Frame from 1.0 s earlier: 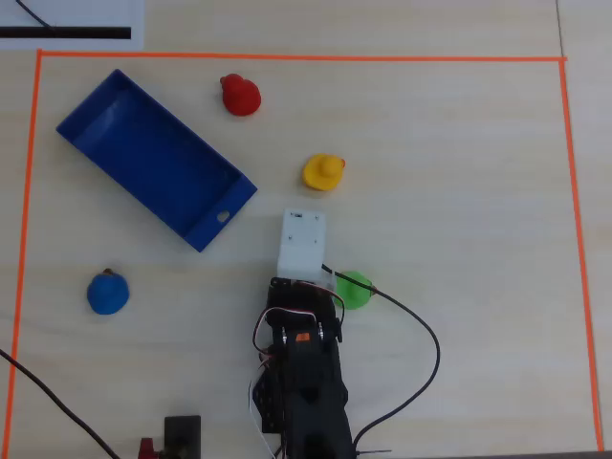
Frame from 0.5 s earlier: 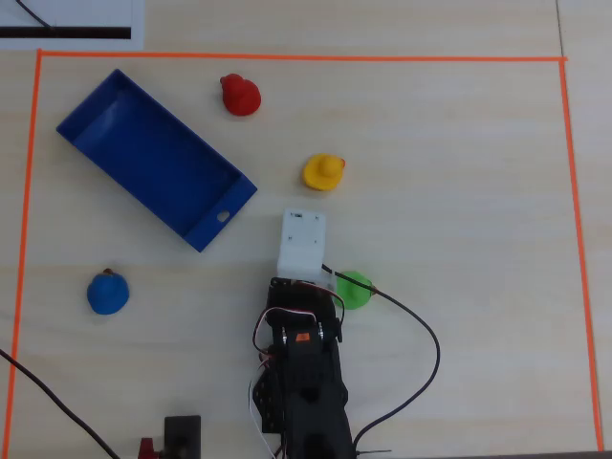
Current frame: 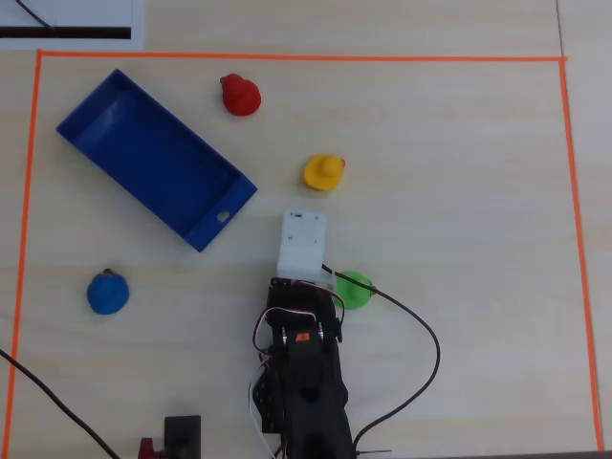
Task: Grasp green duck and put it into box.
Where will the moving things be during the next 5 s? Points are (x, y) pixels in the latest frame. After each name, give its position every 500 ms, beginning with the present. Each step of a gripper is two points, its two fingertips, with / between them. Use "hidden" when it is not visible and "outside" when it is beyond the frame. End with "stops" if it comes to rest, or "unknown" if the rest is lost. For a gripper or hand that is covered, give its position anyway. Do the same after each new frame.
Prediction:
gripper: (295, 283)/(295, 283) (295, 283)/(295, 283) (295, 283)/(295, 283) (295, 283)/(295, 283) (343, 251)/(309, 235) (416, 246)/(373, 215) (412, 258)/(374, 230) (394, 271)/(356, 244) (385, 281)/(347, 254) (383, 283)/(345, 257) (378, 287)/(340, 261)

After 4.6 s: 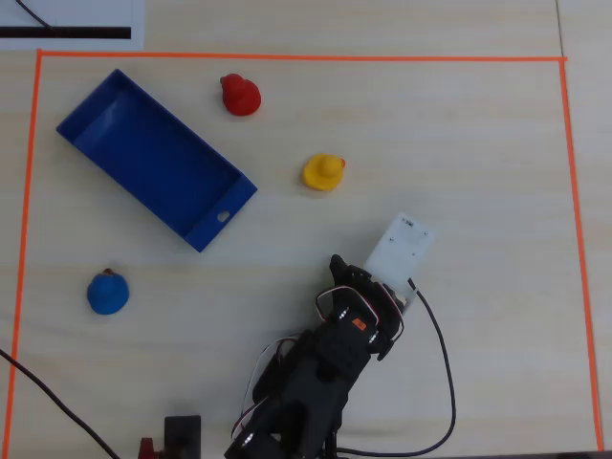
green duck: hidden hidden (351, 290) (357, 292) (365, 280) hidden hidden (141, 164) (142, 162) stops
gripper: (381, 284)/(343, 258) (378, 289)/(339, 263) (373, 297)/(335, 272) (366, 306)/(359, 301) (350, 253)/(345, 249) (230, 172)/(225, 169) (151, 207)/(125, 196) (273, 129)/(260, 119) (350, 219)/(350, 219) (315, 284)/(315, 284) (301, 282)/(300, 282)

